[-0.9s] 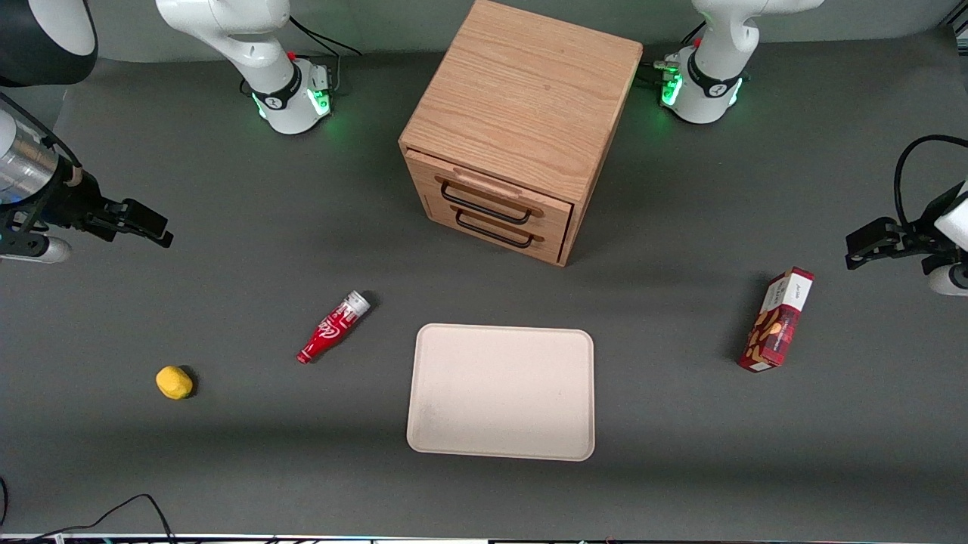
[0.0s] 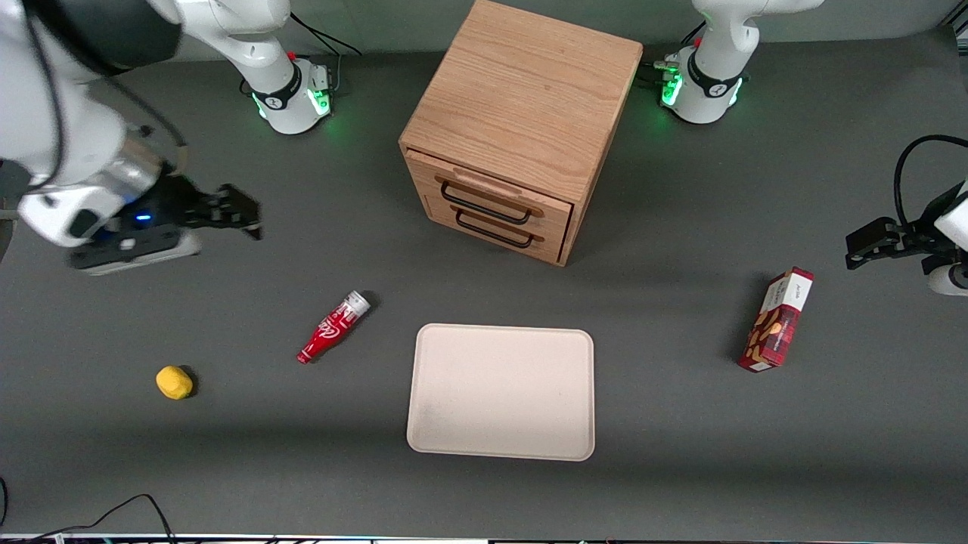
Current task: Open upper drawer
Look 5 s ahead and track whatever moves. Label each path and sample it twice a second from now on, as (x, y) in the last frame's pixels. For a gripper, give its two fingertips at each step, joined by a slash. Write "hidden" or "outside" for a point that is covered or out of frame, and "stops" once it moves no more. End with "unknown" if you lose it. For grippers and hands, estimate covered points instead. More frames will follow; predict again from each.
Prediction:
wooden upper drawer with black handle: (511, 138) (511, 138) (511, 138) (511, 138) (511, 138) (511, 139) (510, 140) (507, 151) (506, 153) (499, 170) (488, 197)
gripper: (200, 249)/(257, 235) (362, 214)/(411, 181) (442, 219)/(475, 178) (452, 243)/(476, 200) (457, 250)/(478, 207) (463, 256)/(484, 213) (466, 256)/(485, 212) (468, 268)/(484, 224) (470, 268)/(486, 223) (466, 273)/(481, 227) (447, 308)/(463, 262)

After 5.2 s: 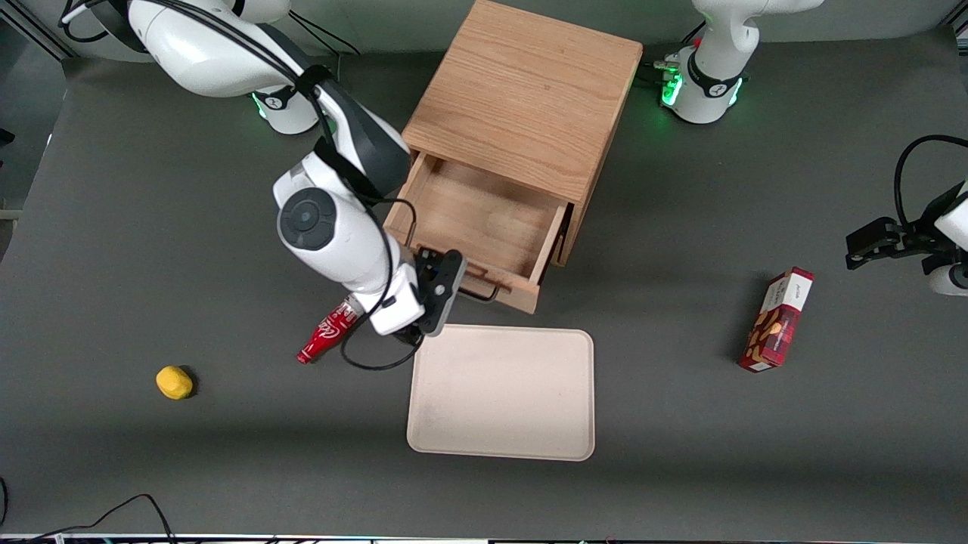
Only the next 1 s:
wooden upper drawer with black handle: (484, 209) (474, 231) (463, 254)
gripper: (431, 330)/(449, 283) (388, 376)/(413, 329) (384, 383)/(412, 336)

